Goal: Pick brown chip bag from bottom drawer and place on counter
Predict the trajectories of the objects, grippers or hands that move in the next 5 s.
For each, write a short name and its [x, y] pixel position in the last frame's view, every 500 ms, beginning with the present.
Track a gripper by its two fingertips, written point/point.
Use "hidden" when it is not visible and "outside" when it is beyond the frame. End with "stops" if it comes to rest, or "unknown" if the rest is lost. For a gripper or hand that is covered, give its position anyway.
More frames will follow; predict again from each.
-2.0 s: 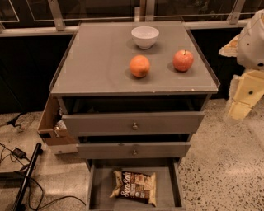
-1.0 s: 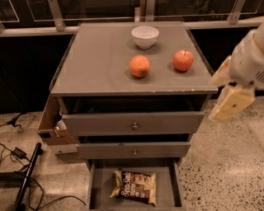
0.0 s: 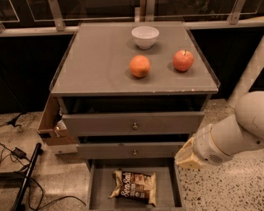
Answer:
robot gripper with cream fingers: [175, 158]/[177, 163] [176, 166]/[177, 171] [169, 169]/[170, 173] [162, 169]/[163, 173] [160, 174]/[161, 178] [156, 179]/[157, 183] [148, 181]/[148, 184] [145, 185]/[145, 188] [144, 185]/[145, 189] [144, 186]/[145, 189] [145, 182]/[144, 193]

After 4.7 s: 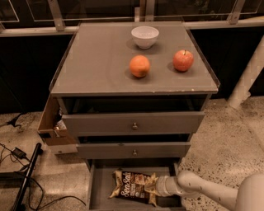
brown chip bag: [134, 187] [134, 187] [134, 187] [134, 187] [134, 186] [134, 186] [135, 185] [138, 183] [141, 179] [141, 175] [140, 170]
robot gripper with cream fingers: [144, 186]/[145, 189] [145, 180]/[144, 195] [147, 173]/[143, 200] [147, 170]/[142, 203] [144, 173]/[140, 200] [142, 175]/[139, 197] [142, 179]/[140, 192] [144, 180]/[143, 188] [147, 177]/[148, 185] [147, 171]/[148, 181] [148, 166]/[148, 176]

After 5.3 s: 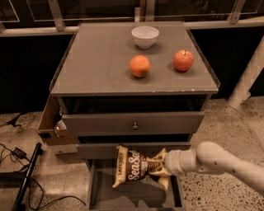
brown chip bag: [141, 167] [143, 154] [144, 145] [141, 136] [129, 113] [108, 90] [86, 68] [88, 63] [88, 54] [87, 44] [86, 40]
robot gripper with cream fingers: [148, 162]/[149, 173] [153, 146]/[153, 160] [155, 135]/[155, 152] [152, 126]/[152, 143] [143, 101]/[143, 120] [124, 79]/[124, 98] [105, 56]/[104, 76] [104, 50]/[102, 70] [102, 41]/[101, 59] [100, 33]/[98, 50] [98, 29]/[97, 45]

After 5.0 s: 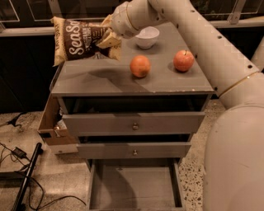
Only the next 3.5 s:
brown chip bag: [86, 40] [89, 42] [92, 44] [95, 49] [96, 53] [96, 53] [97, 51] [97, 49]
robot gripper with cream fingers: [98, 29]/[97, 45] [100, 31]/[99, 47] [103, 33]/[101, 49] [105, 39]/[103, 54] [106, 42]/[104, 58] [105, 44]/[104, 61] [105, 41]/[104, 66] [109, 29]/[108, 75]

